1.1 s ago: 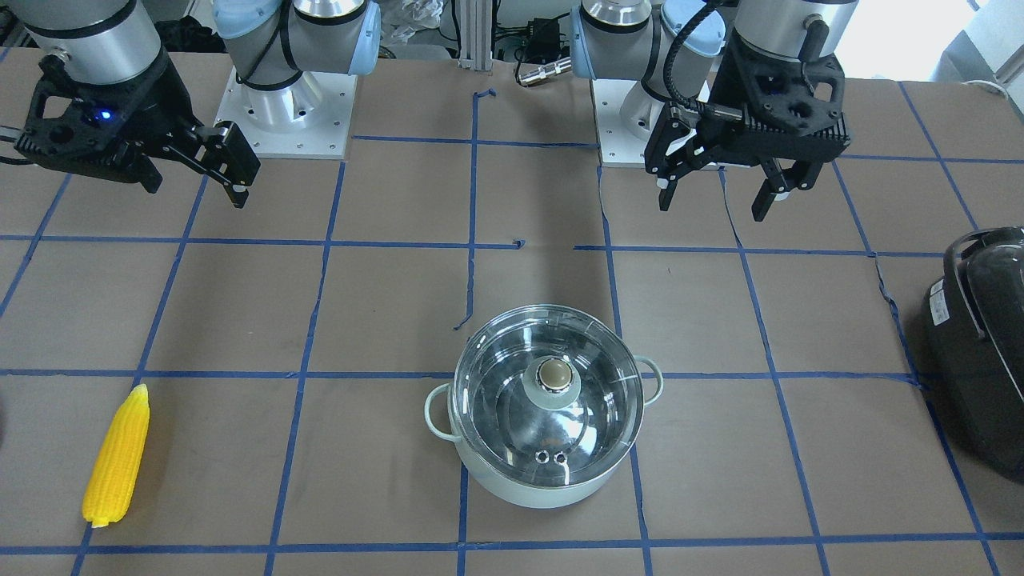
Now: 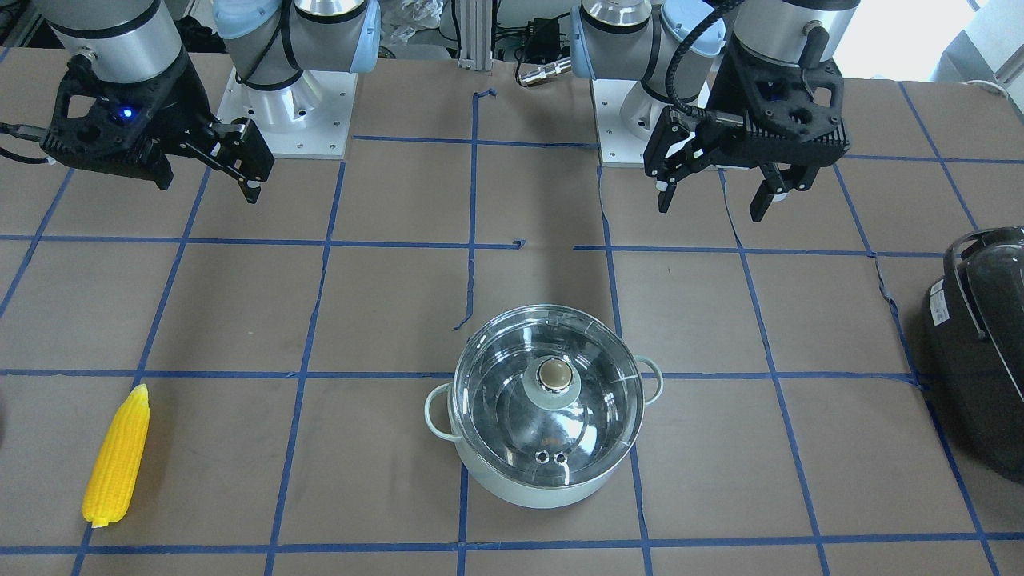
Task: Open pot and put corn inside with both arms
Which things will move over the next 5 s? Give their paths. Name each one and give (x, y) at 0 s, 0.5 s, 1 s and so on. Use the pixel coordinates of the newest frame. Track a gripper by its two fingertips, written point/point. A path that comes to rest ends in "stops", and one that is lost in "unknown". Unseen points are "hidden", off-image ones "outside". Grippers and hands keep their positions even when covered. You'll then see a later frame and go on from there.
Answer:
glass pot lid: (547, 394) (547, 394) (547, 394) (547, 394) (547, 394) (547, 394) (547, 394) (547, 394) (549, 394) (608, 394) (668, 394)
robot's left gripper: (748, 217)/(664, 208) (747, 217)/(664, 208) (740, 242)/(659, 239) (746, 235)/(664, 232) (745, 233)/(664, 231) (714, 302)/(636, 303) (624, 366)/(553, 372) (591, 366)/(523, 370) (572, 375)/(529, 376) (571, 378)/(533, 378) (639, 355)/(600, 356)
robot's right gripper: (253, 197)/(172, 184) (254, 198)/(174, 185) (255, 199)/(174, 187) (244, 197)/(163, 184) (249, 201)/(168, 187) (243, 209)/(163, 196) (156, 311)/(77, 296) (113, 419)/(39, 404) (136, 455)/(72, 441) (154, 460)/(93, 446) (149, 456)/(107, 446)

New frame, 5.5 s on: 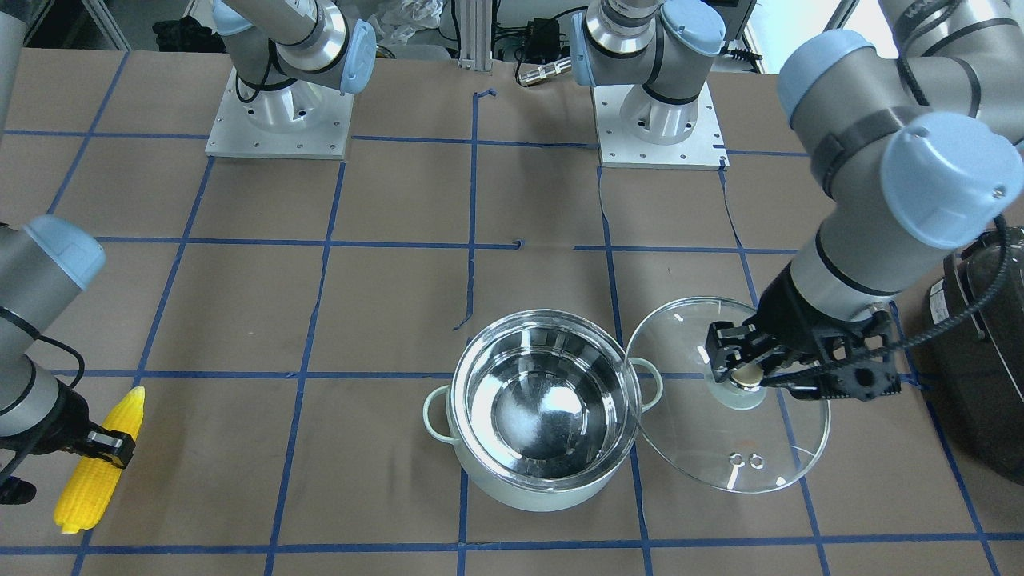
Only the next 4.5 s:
yellow corn cob: (99, 461) (226, 442) (367, 411) (511, 379) (554, 386) (553, 408) (548, 410) stops
glass pot lid: (728, 394) (792, 410) (792, 410) (785, 408) stops
robot's left gripper: (785, 386)/(749, 388) (823, 398)/(793, 401) (813, 396)/(783, 395) (808, 394)/(777, 392) (831, 385)/(776, 384) (835, 381)/(779, 380) (833, 379)/(776, 378) (824, 347)/(760, 348) (736, 278)/(662, 279) (703, 210)/(627, 207)
robot's right gripper: (120, 458)/(91, 451) (236, 442)/(210, 432) (425, 375)/(400, 365) (549, 352)/(526, 344) (570, 365)/(547, 360) (565, 390)/(538, 383) (567, 390)/(498, 374) (474, 393)/(398, 372) (301, 307)/(219, 285) (223, 234)/(136, 217)

